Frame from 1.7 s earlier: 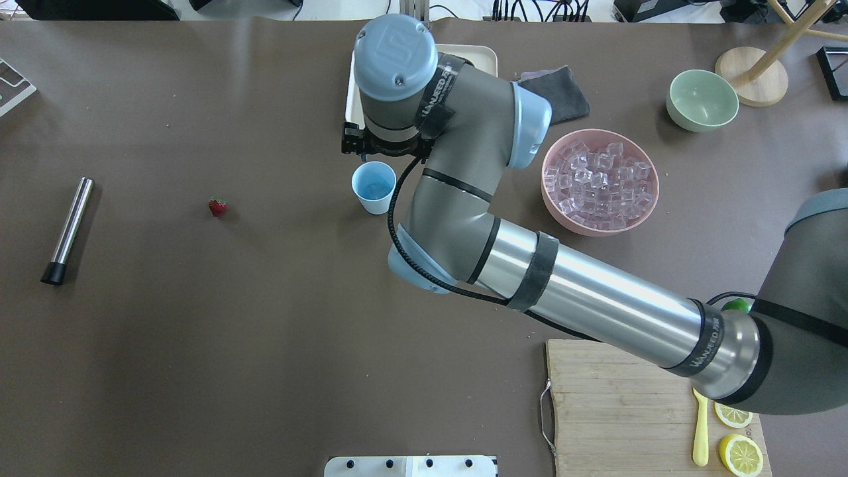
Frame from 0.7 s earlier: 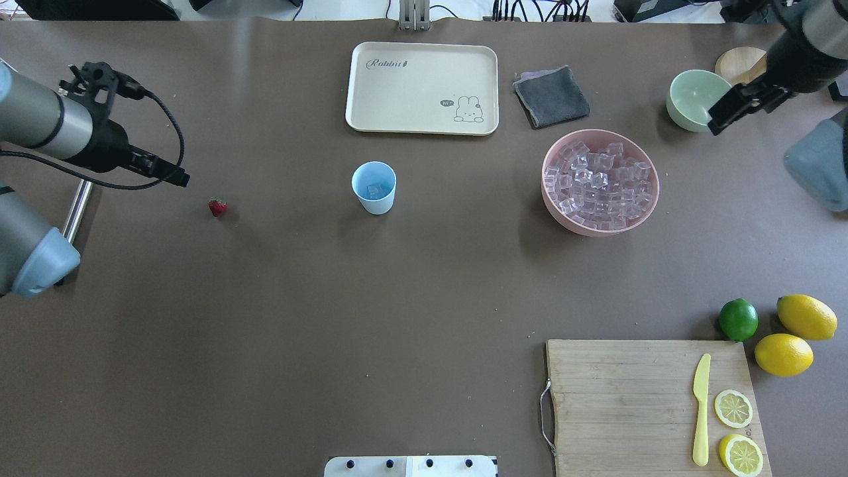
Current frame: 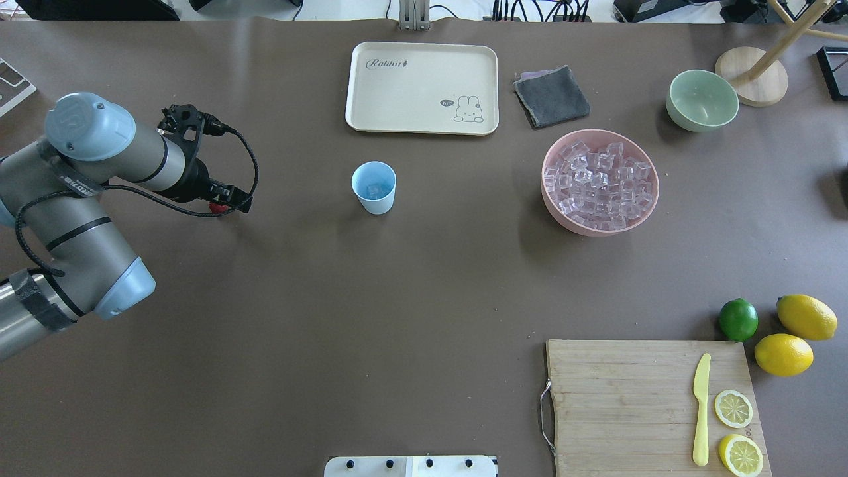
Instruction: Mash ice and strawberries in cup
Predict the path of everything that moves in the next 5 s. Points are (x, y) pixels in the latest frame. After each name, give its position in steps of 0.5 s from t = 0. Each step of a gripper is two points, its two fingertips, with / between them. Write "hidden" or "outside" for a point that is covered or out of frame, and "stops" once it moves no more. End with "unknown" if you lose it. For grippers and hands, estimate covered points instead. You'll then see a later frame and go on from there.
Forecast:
red strawberry: (217, 208) (217, 208) (217, 208) (217, 208) (223, 206) (257, 182) (324, 168) (361, 174) (369, 182) (377, 191) (379, 192)
robot's left gripper: (205, 194)/(246, 207) (199, 191)/(243, 201) (196, 199)/(236, 207) (206, 204)/(237, 211) (219, 204)/(235, 208) (255, 181)/(271, 183) (327, 165)/(345, 165) (355, 170)/(373, 169) (360, 168)/(377, 167) (365, 169)/(383, 168) (341, 160)/(386, 158)

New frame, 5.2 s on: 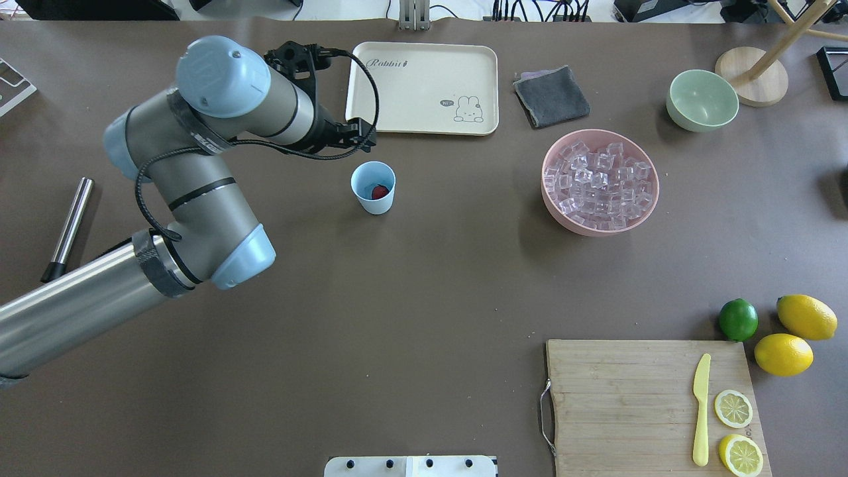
steel muddler with black tip: (69, 231) (69, 231) (69, 231) (69, 231) (69, 231) (69, 231) (69, 231) (69, 230) (76, 218) (83, 206) (144, 169)
robot's left gripper: (316, 150)/(364, 146) (160, 127)/(206, 123) (55, 174)/(102, 174) (25, 194)/(72, 196) (31, 192)/(77, 194) (38, 195)/(83, 196) (47, 203)/(90, 205) (56, 207)/(91, 209) (72, 208)/(88, 210) (84, 190)/(97, 192) (131, 126)/(145, 126)

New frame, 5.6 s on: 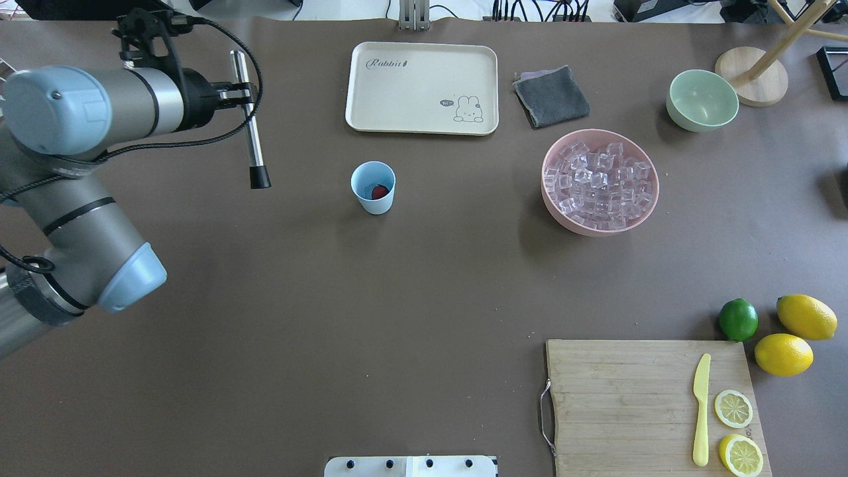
steel muddler with black tip: (249, 121) (311, 102) (334, 98) (347, 108) (348, 122) (359, 114) (369, 100) (365, 97) (367, 127) (364, 136) (347, 103)
robot's left gripper: (245, 93)/(260, 92) (299, 71)/(315, 70) (316, 65)/(332, 63) (333, 81)/(349, 79) (334, 98)/(350, 96) (341, 107)/(356, 106) (358, 68)/(374, 66) (352, 74)/(369, 73) (355, 101)/(370, 101) (354, 111)/(370, 111) (343, 67)/(360, 66)

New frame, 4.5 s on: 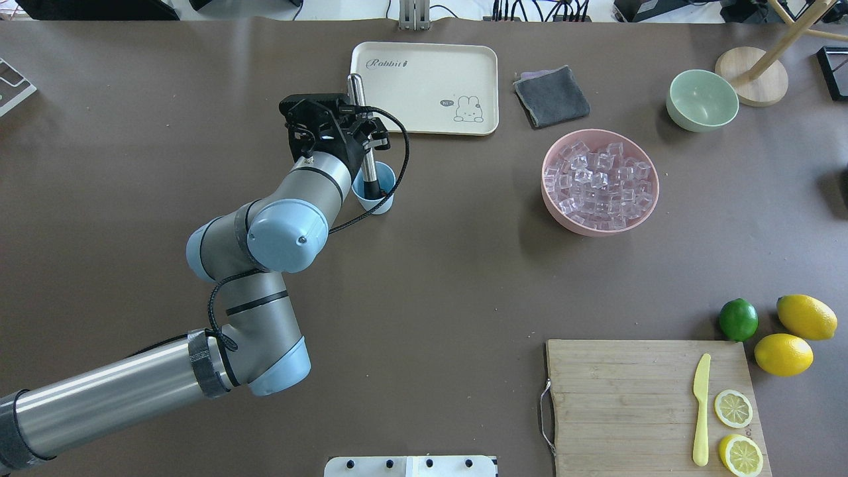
steel muddler with black tip: (364, 138) (353, 109) (287, 59) (162, 118) (37, 178) (28, 205) (42, 223) stops
robot's left gripper: (354, 112)/(369, 111) (348, 74)/(364, 74) (269, 28)/(285, 26) (126, 90)/(141, 90) (20, 155)/(35, 156) (39, 191)/(54, 194) (20, 180)/(58, 187) outside outside outside outside

